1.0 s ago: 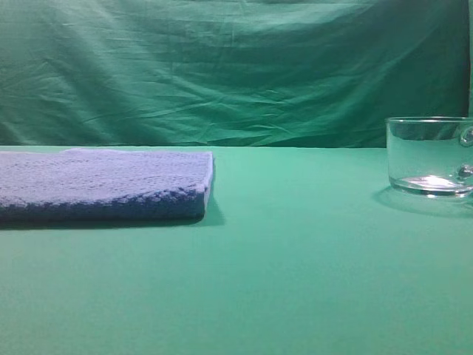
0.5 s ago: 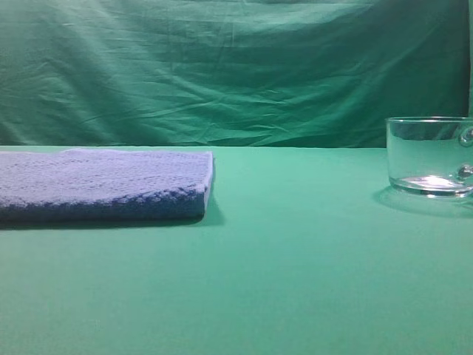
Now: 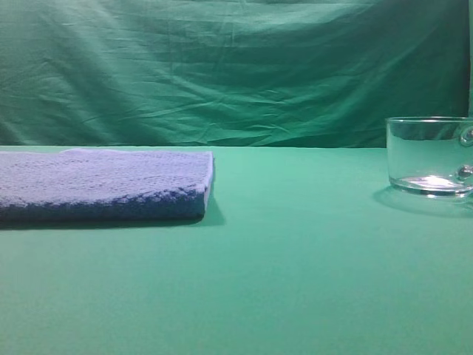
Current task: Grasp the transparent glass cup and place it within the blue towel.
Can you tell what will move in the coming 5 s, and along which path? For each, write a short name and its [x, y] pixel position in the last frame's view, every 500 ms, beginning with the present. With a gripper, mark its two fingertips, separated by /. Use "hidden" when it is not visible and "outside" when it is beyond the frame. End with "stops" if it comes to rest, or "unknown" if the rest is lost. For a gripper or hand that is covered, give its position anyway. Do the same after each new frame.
transparent glass cup: [433, 156] [433, 156] [433, 156] [433, 156] [433, 156] [433, 156] [433, 156] [433, 155] [384, 124] [212, 76] [95, 133]
black robot gripper: outside outside outside outside outside outside outside [461, 167]/[472, 172] [413, 124]/[426, 128] [239, 70]/[253, 70] [121, 136]/[135, 134]

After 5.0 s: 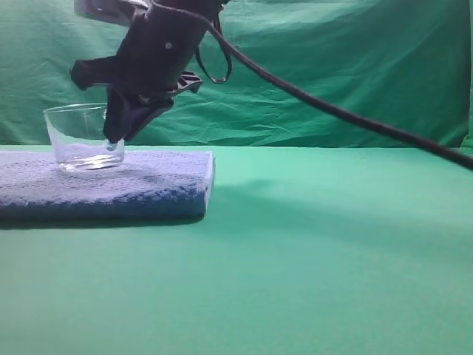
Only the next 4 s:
black robot gripper: [112, 141]/[126, 140] [117, 129]/[165, 129] outside outside outside outside outside outside outside

